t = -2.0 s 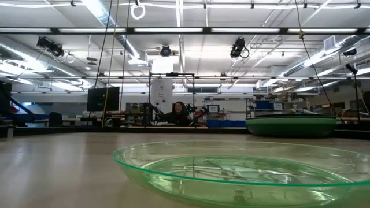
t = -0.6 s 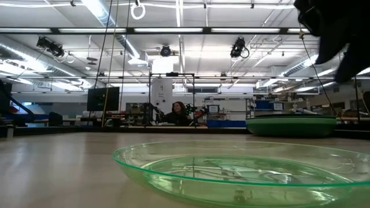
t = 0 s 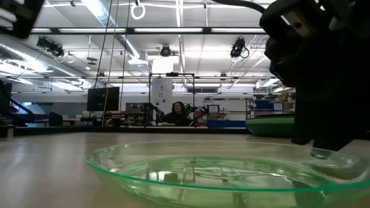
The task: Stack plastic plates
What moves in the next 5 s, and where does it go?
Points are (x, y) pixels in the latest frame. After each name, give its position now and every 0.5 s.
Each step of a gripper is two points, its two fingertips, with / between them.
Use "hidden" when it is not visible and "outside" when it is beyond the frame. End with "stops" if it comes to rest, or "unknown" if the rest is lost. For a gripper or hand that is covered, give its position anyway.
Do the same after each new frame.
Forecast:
translucent green plastic plate: (234, 174) (234, 174) (234, 174) (234, 174) (236, 174) (239, 175) (239, 175) (195, 183) (199, 190) hidden hidden
robot's left gripper: outside outside (91, 150)/(25, 153) (111, 154)/(71, 167) (132, 148)/(110, 154) (152, 129)/(139, 128) (137, 89)/(119, 83) (65, 42)/(25, 28) (47, 33)/outside (44, 34)/outside (44, 34)/outside
robot's right gripper: (300, 141)/(319, 156) (287, 134)/(304, 150) (291, 135)/(307, 151) (288, 132)/(304, 149) (289, 133)/(305, 149) (300, 136)/(315, 152) (303, 135)/(318, 151) (289, 175)/(310, 194) (288, 177)/(292, 181) (316, 104)/(316, 104) outside

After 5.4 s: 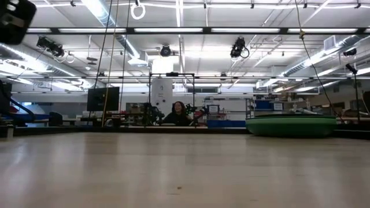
robot's left gripper: outside outside outside outside outside outside outside outside outside outside (55, 118)/(55, 118)
robot's right gripper: outside outside outside outside outside outside outside outside (340, 41)/(332, 55) (298, 30)/(293, 48) (154, 78)/(179, 112)

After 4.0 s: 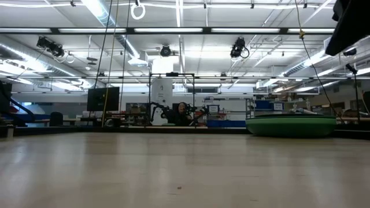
translucent blue plastic plate: hidden hidden hidden (53, 149) (57, 150) (57, 150) (57, 150) (59, 150) (69, 147) (80, 138) (99, 113)
robot's left gripper: outside outside (55, 118)/(55, 118) (79, 122)/(74, 118) (88, 58)/(81, 46) (50, 10)/outside outside outside outside outside outside
robot's right gripper: (340, 41)/(332, 55) (298, 30)/(293, 48) (154, 78)/(179, 112) (143, 90)/(164, 115) (156, 109)/(176, 128) (144, 101)/(164, 121) (123, 117)/(144, 134) (121, 125)/(139, 136) (110, 135)/(125, 144) (117, 135)/(118, 136) (124, 92)/(125, 93)

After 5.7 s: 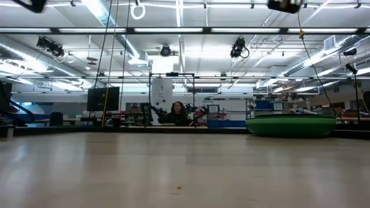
robot's left gripper: outside (145, 18)/(139, 1) outside outside (176, 5)/outside (180, 3)/outside outside (192, 33)/(190, 21) (192, 44)/(190, 32) (189, 46)/(187, 34) (182, 51)/(179, 39)
robot's right gripper: outside outside outside outside outside outside outside/(367, 95) outside outside (348, 133)/(315, 123) (318, 90)/(315, 90)

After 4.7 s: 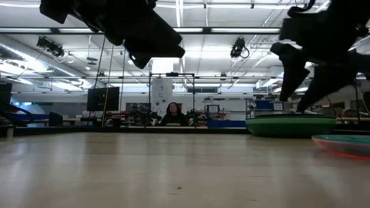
translucent blue plastic plate: (357, 143) (357, 143) (357, 143) (357, 143) (357, 143) (359, 142) (360, 142) (352, 140) (342, 137) (300, 99) (271, 75)
translucent pink plastic plate: (357, 148) (357, 148) (357, 148) (357, 148) (357, 148) (359, 148) (360, 148) (351, 147) (341, 146) (300, 105) (271, 78)
robot's left gripper: (184, 53)/(182, 41) (193, 57)/(191, 45) (230, 109)/(233, 103) (233, 118)/(245, 105) (275, 133)/(301, 126) (318, 157)/outside (318, 158)/outside (317, 159)/outside (300, 142)/(344, 140) (183, 137)/(176, 133) (159, 87)/(149, 79)
robot's right gripper: (299, 111)/(282, 102) (342, 83)/(343, 86) outside outside outside outside outside outside outside (325, 106)/(325, 107) (289, 72)/(289, 72)

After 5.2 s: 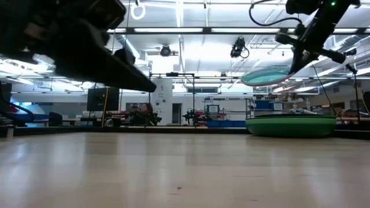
translucent blue plastic plate: (268, 76) (284, 94) (290, 108) (290, 115) hidden hidden hidden hidden hidden hidden hidden
translucent pink plastic plate: (268, 78) (284, 97) (291, 111) (291, 117) hidden hidden hidden hidden hidden hidden hidden
robot's left gripper: (154, 89)/(140, 84) (84, 63)/(51, 53) (59, 29)/(16, 9) (72, 25)/(41, 10) (84, 32)/(58, 19) (114, 53)/(104, 44) (129, 39)/(124, 29) (128, 52)/(128, 44) (127, 28)/(125, 17) (127, 20)/(125, 9) (112, 23)/(110, 12)
robot's right gripper: (290, 74)/(290, 74) (317, 81)/(317, 81) (312, 111)/(312, 111) (303, 114)/(304, 114) (305, 114)/(313, 118) (296, 92)/(305, 96) (291, 89)/(300, 93) (248, 45)/(250, 50) (272, 20)/(272, 20) (289, 23)/(289, 24) (290, 29)/(290, 30)

